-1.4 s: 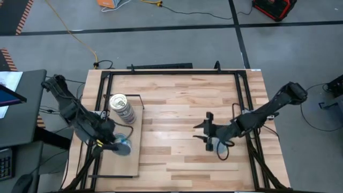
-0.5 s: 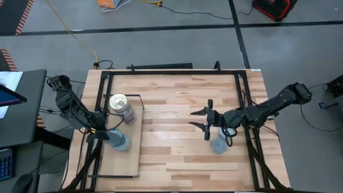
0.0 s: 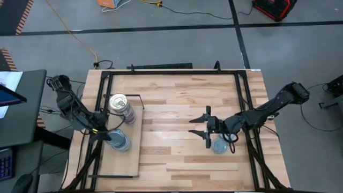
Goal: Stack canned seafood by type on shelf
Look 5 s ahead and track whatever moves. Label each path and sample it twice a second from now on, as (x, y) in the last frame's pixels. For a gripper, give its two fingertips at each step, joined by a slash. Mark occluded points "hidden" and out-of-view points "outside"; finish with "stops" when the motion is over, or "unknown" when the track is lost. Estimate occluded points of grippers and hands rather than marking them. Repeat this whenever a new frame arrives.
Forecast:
short silver can with green label: (227, 133) (227, 133) (227, 133) (227, 133) (227, 133) (227, 133) (222, 133) (217, 132) (207, 132) (194, 133) (188, 134)
short silver can with green label: (219, 146) (219, 146) (219, 146) (219, 146) (219, 146) (219, 146) (213, 146) (207, 147) (195, 148) (179, 149) (173, 149)
robot's left gripper: (111, 137)/(111, 140) (112, 137)/(112, 141) (113, 137)/(112, 143) (114, 135)/(113, 143) (119, 135)/(114, 145) (139, 137)/(136, 149) (148, 138)/(147, 151) (151, 137)/(151, 150) stops
robot's right gripper: (188, 130)/(189, 121) (188, 129)/(189, 120) (188, 129)/(189, 120) (188, 129)/(189, 120) (187, 124)/(188, 115) (197, 127)/(198, 119) (227, 142)/(227, 134) (226, 143)/(226, 135) (190, 146)/(190, 139) (188, 134)/(189, 127) (190, 128)/(191, 123)

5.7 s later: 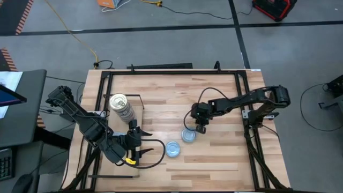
short silver can with green label: (189, 135) (190, 136) (191, 137) (192, 138) (194, 137) (199, 137) (200, 138) (200, 138) (199, 138) (206, 133) (203, 125)
robot's right gripper: (196, 124)/(196, 122) (193, 132)/(193, 129) (199, 131)/(200, 129) (197, 133)/(198, 131) (200, 138)/(201, 135) (206, 139)/(207, 136) (203, 134)/(203, 132) (205, 135)/(206, 129) (205, 134)/(206, 130) (208, 128)/(208, 128) (212, 118)/(213, 117)

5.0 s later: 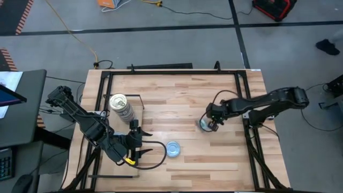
short silver can with green label: (203, 125) (200, 123) (200, 123) (201, 123) (194, 128) (186, 133) (180, 137) (178, 137) (165, 136) (134, 140) (120, 141)
robot's left gripper: (153, 136)/(153, 149) (154, 133)/(154, 146) (154, 132)/(155, 144) (154, 134)/(154, 146) (159, 136)/(159, 148) (169, 134)/(169, 145) (174, 129)/(174, 144) (176, 130)/(176, 141) (166, 134)/(165, 139) (129, 140)/(126, 145) (118, 136)/(115, 139)
robot's right gripper: (212, 118)/(213, 117) (206, 128)/(208, 121) (199, 125)/(205, 117) (200, 128)/(206, 120) (196, 130)/(198, 125) (182, 137)/(183, 131) (181, 138)/(182, 131) (179, 139)/(179, 132) (182, 139)/(183, 125) (192, 129)/(194, 114) (191, 128)/(193, 115)

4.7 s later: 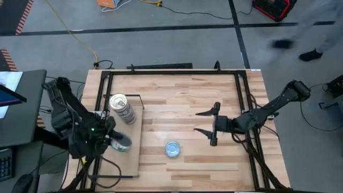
short silver can with green label: (173, 149) (173, 149) (173, 149) (173, 149) (173, 149) (173, 149) (173, 149) (173, 149) (173, 149) (177, 150) (184, 152)
robot's left gripper: (123, 138)/(120, 143) (114, 135)/(111, 138) (115, 135)/(112, 137) (116, 134)/(112, 138) (116, 134)/(110, 141) (115, 140)/(109, 149) (128, 136)/(127, 149) (142, 137)/(141, 150) (147, 145)/(146, 158) (141, 147)/(140, 160) (141, 147)/(140, 160)
robot's right gripper: (194, 127)/(196, 113) (187, 127)/(190, 114) (183, 126)/(187, 114) (183, 126)/(187, 114) (183, 126)/(187, 114) (183, 126)/(186, 114) (170, 134)/(174, 125) (176, 147)/(180, 137) (177, 147)/(180, 139) (183, 146)/(186, 140) (189, 146)/(191, 141)

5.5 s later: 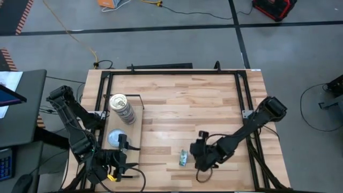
short silver can with green label: (183, 158) hidden hidden hidden hidden (166, 136) (160, 136) (153, 136) (149, 135) (151, 134) (152, 134)
robot's left gripper: (140, 151)/(138, 164) (141, 149)/(140, 162) (142, 145)/(142, 158) (142, 146)/(141, 159) (143, 144)/(142, 156) (140, 144)/(139, 152) (135, 147)/(134, 145) (141, 139)/(138, 137) (138, 141)/(137, 138) (145, 135)/(141, 133) (150, 140)/(146, 138)
robot's right gripper: (191, 150)/(192, 143) (184, 163)/(179, 151) (187, 157)/(179, 147) (188, 154)/(180, 147) (182, 148)/(179, 144) (165, 138)/(164, 133) (154, 138)/(152, 134) (150, 137)/(149, 133) (150, 132)/(149, 128) stops

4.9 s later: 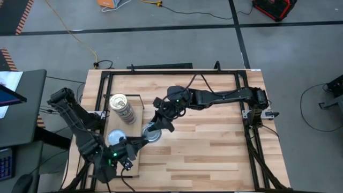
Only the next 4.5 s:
short silver can with green label: (152, 132) (153, 135) (153, 137) (135, 150) (123, 154) (117, 150) (115, 145) (115, 141) (116, 138) (116, 138)
robot's left gripper: (149, 141)/(145, 138) (154, 142)/(150, 140) (153, 143)/(151, 142) (143, 155)/(142, 155) (114, 161)/(115, 164) (115, 155)/(114, 159) (111, 147)/(110, 151) (116, 142)/(115, 145) stops
robot's right gripper: (149, 131)/(149, 128) (150, 136)/(149, 133) (150, 137)/(148, 132) (154, 124)/(151, 117) (152, 126)/(151, 117) (154, 133)/(152, 124) (153, 131)/(152, 122) (152, 133)/(152, 123) (153, 134)/(152, 125) (153, 135)/(152, 125)

